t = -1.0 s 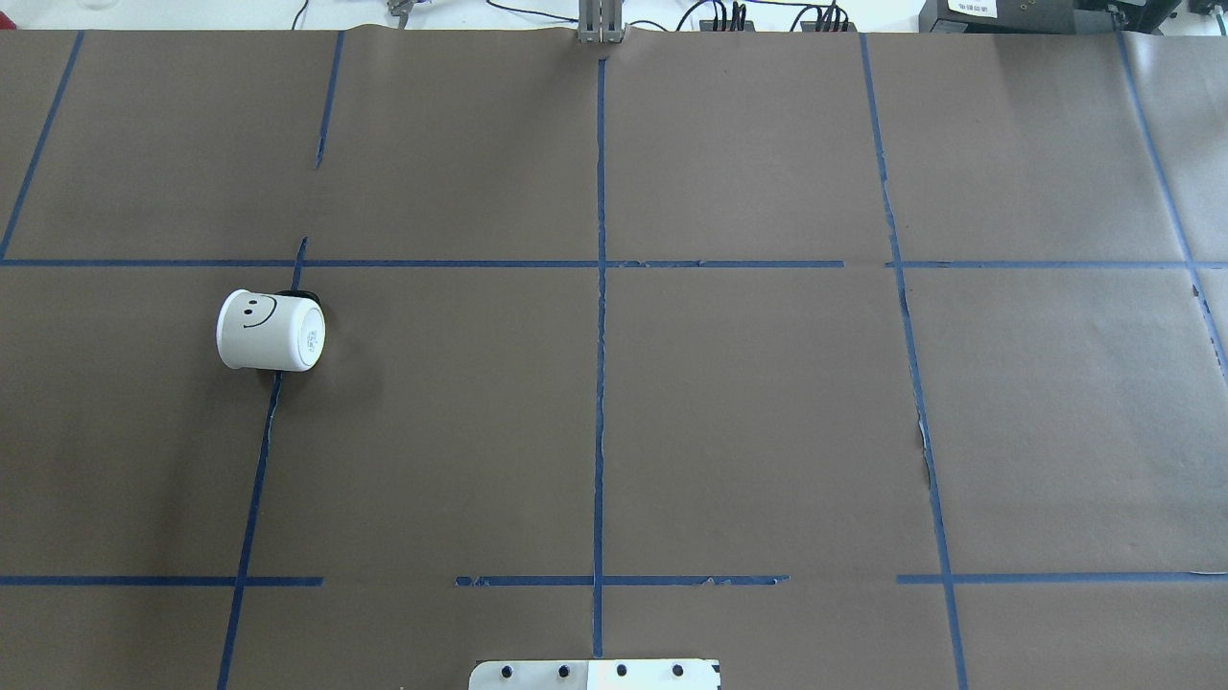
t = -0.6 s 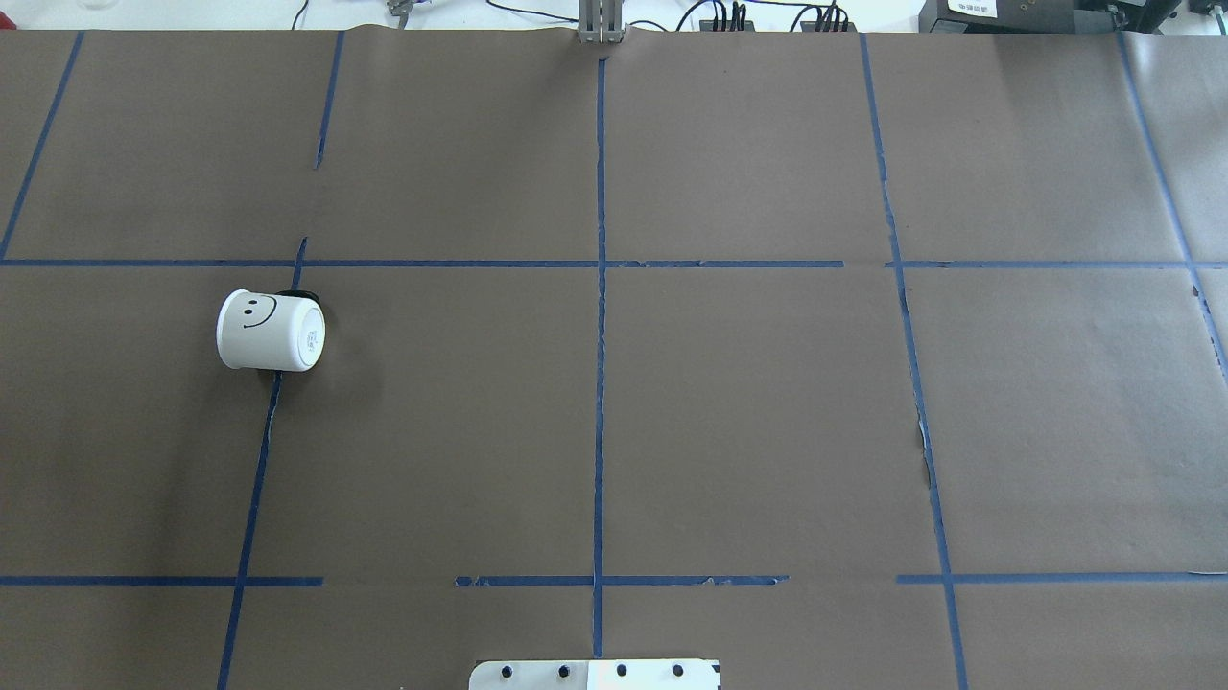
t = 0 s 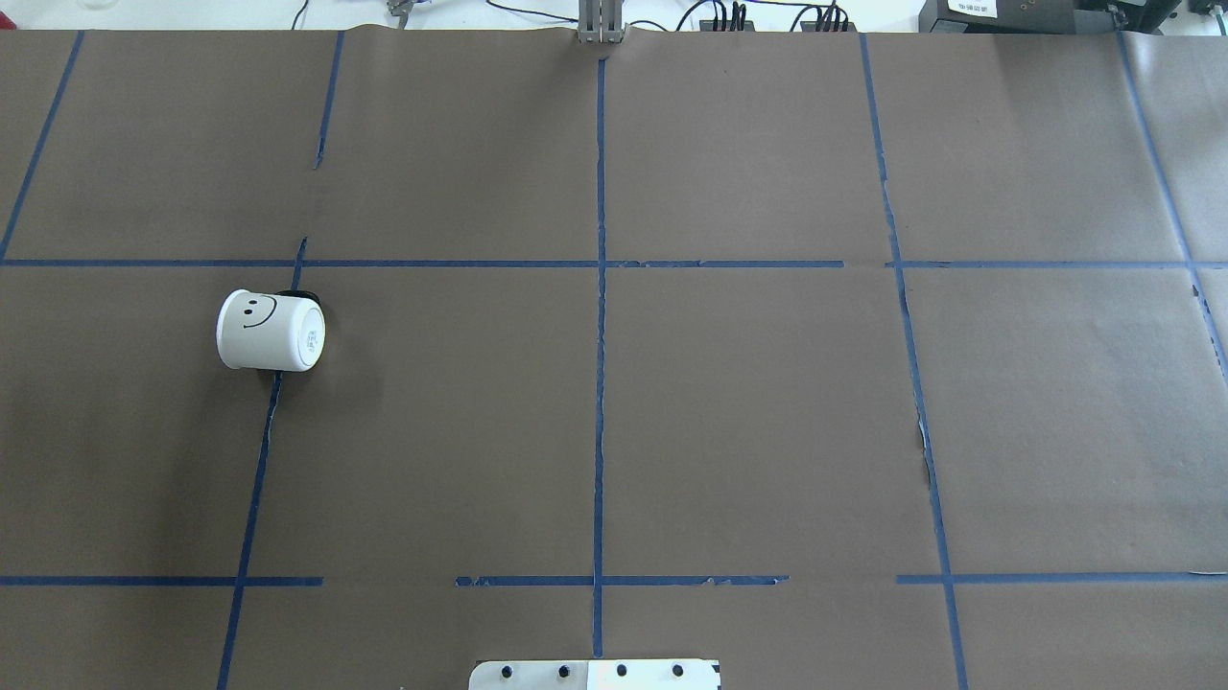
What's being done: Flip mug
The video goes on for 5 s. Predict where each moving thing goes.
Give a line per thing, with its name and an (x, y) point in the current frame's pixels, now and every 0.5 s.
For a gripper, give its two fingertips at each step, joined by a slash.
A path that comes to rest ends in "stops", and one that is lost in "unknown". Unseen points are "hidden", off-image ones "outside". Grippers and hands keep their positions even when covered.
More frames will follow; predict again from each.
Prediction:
white smiley mug: (271, 330) (271, 330) (271, 330) (271, 330) (271, 330) (271, 330) (271, 330) (275, 332) (302, 322) (345, 301) (417, 298)
robot's left gripper: outside outside (43, 269)/(100, 273) (128, 314)/(167, 314) (140, 309)/(171, 303) (191, 313)/(216, 297) (236, 329)/(258, 312) (258, 326)/(278, 309) (299, 313)/(302, 311) (354, 282)/(355, 280) (424, 265)/(426, 263)

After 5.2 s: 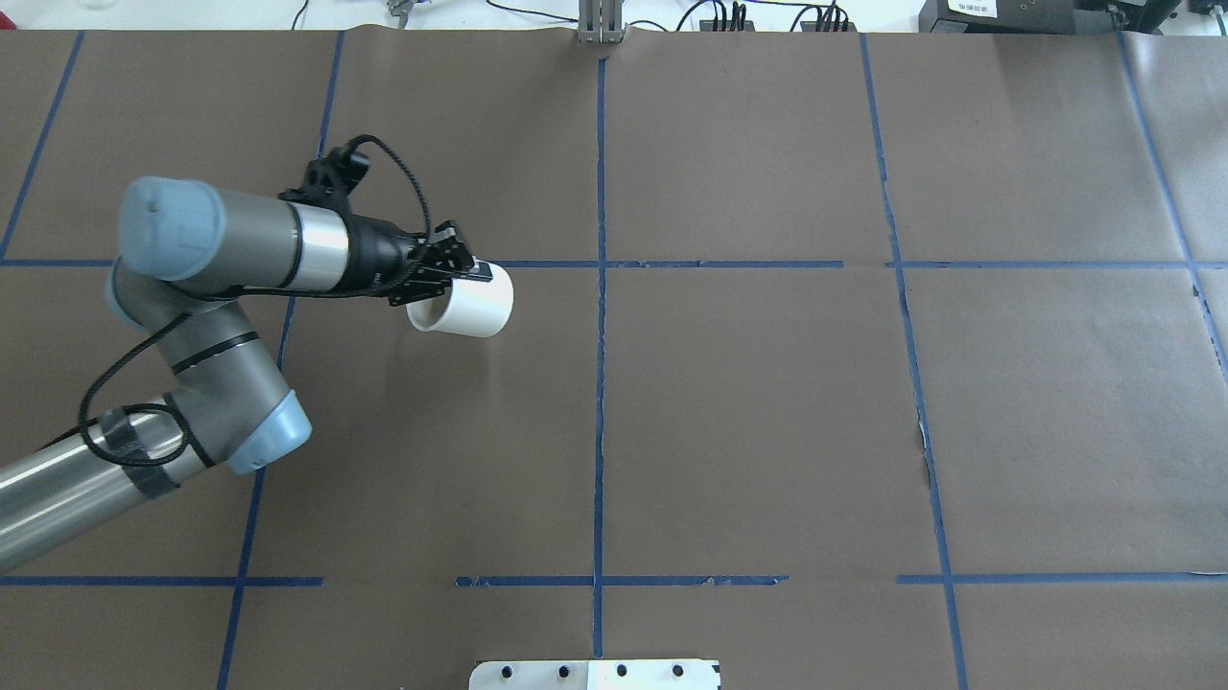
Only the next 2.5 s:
white smiley mug: (460, 301) (541, 310) (585, 342) stops
robot's left gripper: (480, 273)/(482, 271) (576, 283)/(580, 281) (614, 331)/(618, 330) (596, 334)/(639, 317) (448, 276)/(529, 264) (111, 196)/(195, 217)

